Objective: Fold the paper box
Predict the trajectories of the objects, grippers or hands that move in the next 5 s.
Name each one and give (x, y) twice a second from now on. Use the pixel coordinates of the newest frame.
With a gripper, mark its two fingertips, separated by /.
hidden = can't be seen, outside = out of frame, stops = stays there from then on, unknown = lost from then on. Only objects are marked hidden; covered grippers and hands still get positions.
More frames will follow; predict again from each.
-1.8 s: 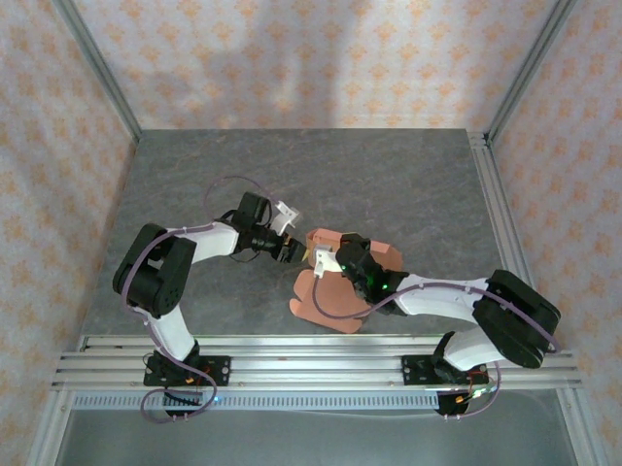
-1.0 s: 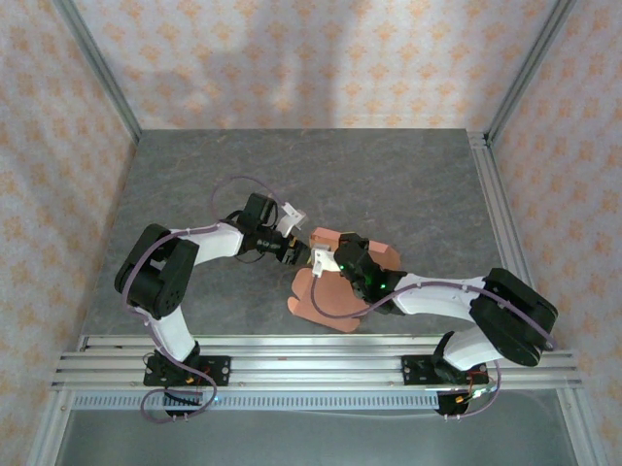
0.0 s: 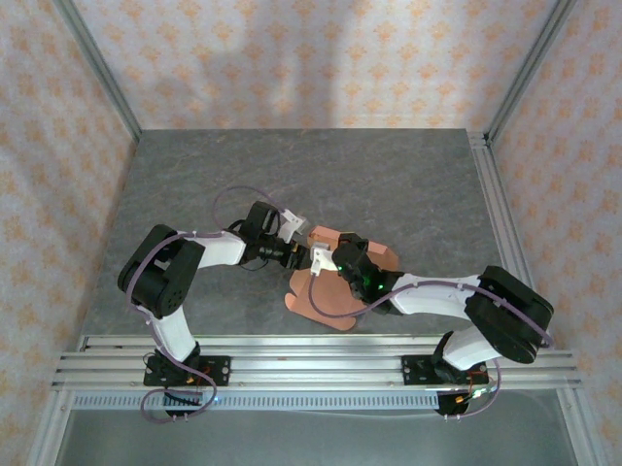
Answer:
salmon pink paper box: (339, 276) (336, 273) (336, 272) (334, 271) (328, 265) (320, 264) stops
robot's left gripper: (307, 254)/(317, 260) (306, 250)/(316, 254) (311, 249)/(317, 251) (310, 248)/(312, 249) (307, 242)/(307, 243) (296, 239)/(298, 240) (299, 241)/(301, 242) (301, 243)/(303, 244) (302, 237)/(309, 241) (305, 236)/(307, 237) (298, 242)/(307, 246)
robot's right gripper: (345, 235)/(345, 235) (343, 234)/(343, 234) (343, 234)/(343, 234) (341, 234)/(342, 232) (333, 241)/(348, 220) (339, 201)/(371, 189) (329, 207)/(348, 210) (321, 233)/(334, 236) stops

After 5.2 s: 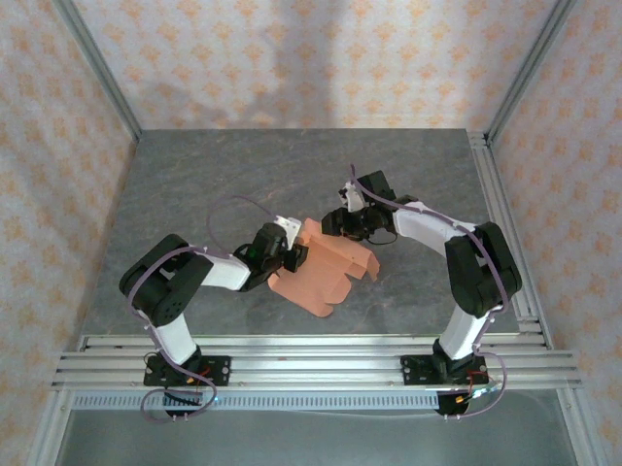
salmon pink paper box: (322, 265) (321, 264) (320, 264) (322, 262) (327, 258) (331, 253) (328, 246) (323, 231) (319, 202) stops
robot's left gripper: (297, 244)/(306, 248) (301, 237)/(307, 240) (302, 236)/(307, 238) (306, 236)/(307, 236) (313, 231)/(313, 231) (317, 222)/(317, 222) (313, 220)/(313, 220) (299, 207)/(299, 207) (294, 195)/(294, 195) stops
robot's right gripper: (322, 231)/(334, 234) (322, 231)/(334, 233) (323, 230)/(334, 233) (322, 228)/(335, 232) (337, 203)/(353, 209) (330, 214)/(342, 218) (323, 213)/(333, 218) (346, 202)/(359, 210) (365, 203)/(375, 214) (350, 192)/(356, 200) (346, 184)/(348, 192)

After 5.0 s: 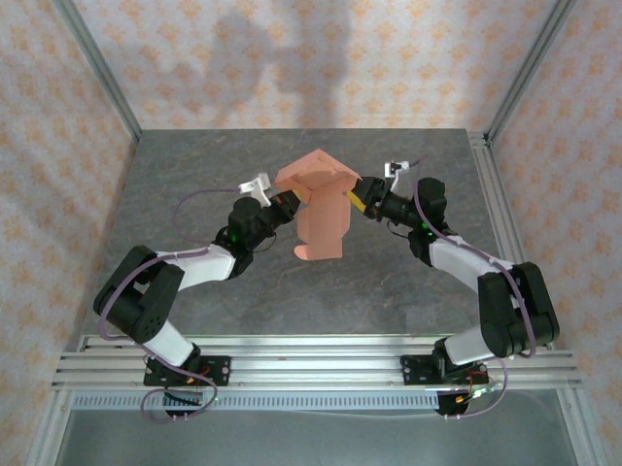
robot's right gripper: (346, 184)/(348, 192) (342, 187)/(344, 195) (341, 189)/(344, 196) (341, 190)/(344, 196) (343, 189)/(346, 194) (354, 182)/(357, 188) (341, 187)/(345, 193) (358, 179)/(364, 184) (359, 165)/(369, 172) (361, 169)/(372, 176) (367, 180)/(375, 187)

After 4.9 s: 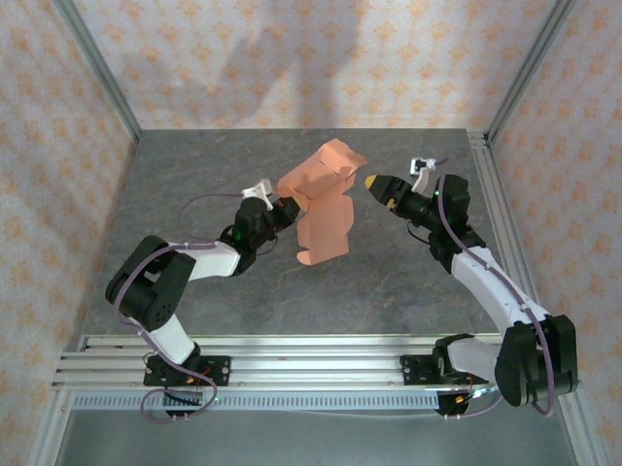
salmon pink paper box: (323, 197) (325, 196) (326, 199) (327, 200) (320, 199) (314, 204) (312, 207) (311, 209) (313, 213) (315, 218) (316, 221)
robot's left gripper: (297, 200)/(297, 200) (298, 198)/(298, 198) (300, 198)/(300, 198) (299, 201)/(299, 201) (292, 201)/(292, 201) (278, 202)/(278, 202) (276, 204)/(276, 203) (276, 204)/(276, 204) (278, 209)/(278, 209) (290, 205)/(290, 205) (289, 205)/(289, 205)
robot's right gripper: (368, 180)/(377, 187) (356, 184)/(363, 191) (344, 183)/(348, 188) (348, 191)/(348, 191) (353, 176)/(366, 184) (307, 165)/(327, 165) (300, 173)/(316, 173) (307, 173)/(309, 173) (328, 167)/(346, 167) (378, 158)/(391, 162) (347, 180)/(358, 180)

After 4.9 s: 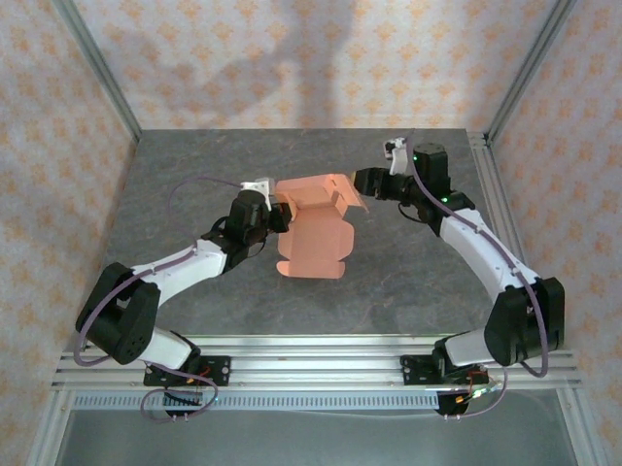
robot's right gripper: (352, 178)/(363, 178) (330, 193)/(341, 189) (325, 196)/(336, 190) (325, 207)/(335, 199) (326, 198)/(335, 192) (326, 195)/(331, 191) (334, 186)/(335, 186) (334, 187)/(351, 178) (341, 185)/(362, 176) (327, 197)/(343, 186) (320, 191)/(334, 181)

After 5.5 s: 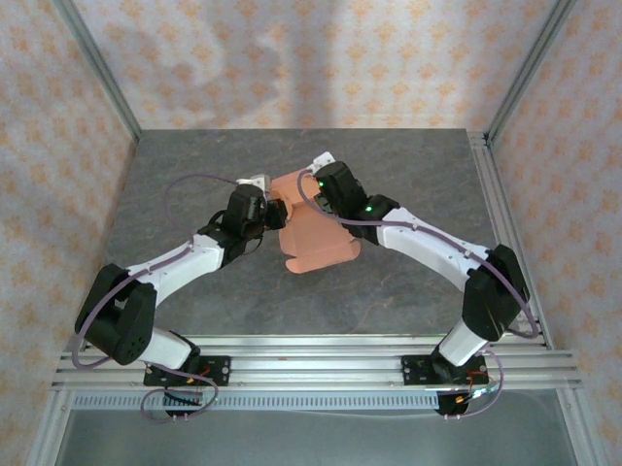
salmon pink paper box: (313, 218) (314, 217) (316, 213) (320, 209) (319, 216) (317, 217) (311, 216) (301, 218) (292, 221) (286, 224) (288, 227)
robot's left gripper: (284, 206)/(284, 206) (284, 206)/(284, 206) (284, 207)/(284, 207) (288, 207)/(289, 207) (289, 208)/(289, 208) (290, 206)/(290, 206) (280, 211)/(280, 211) (264, 229)/(264, 229) (267, 246)/(267, 245) (265, 260)/(271, 247) (243, 241)/(262, 215)
robot's right gripper: (331, 184)/(336, 181) (332, 183)/(338, 180) (333, 176)/(334, 176) (335, 171)/(336, 171) (321, 177)/(335, 170) (326, 183)/(351, 170) (339, 185)/(364, 178) (342, 190)/(367, 183) stops

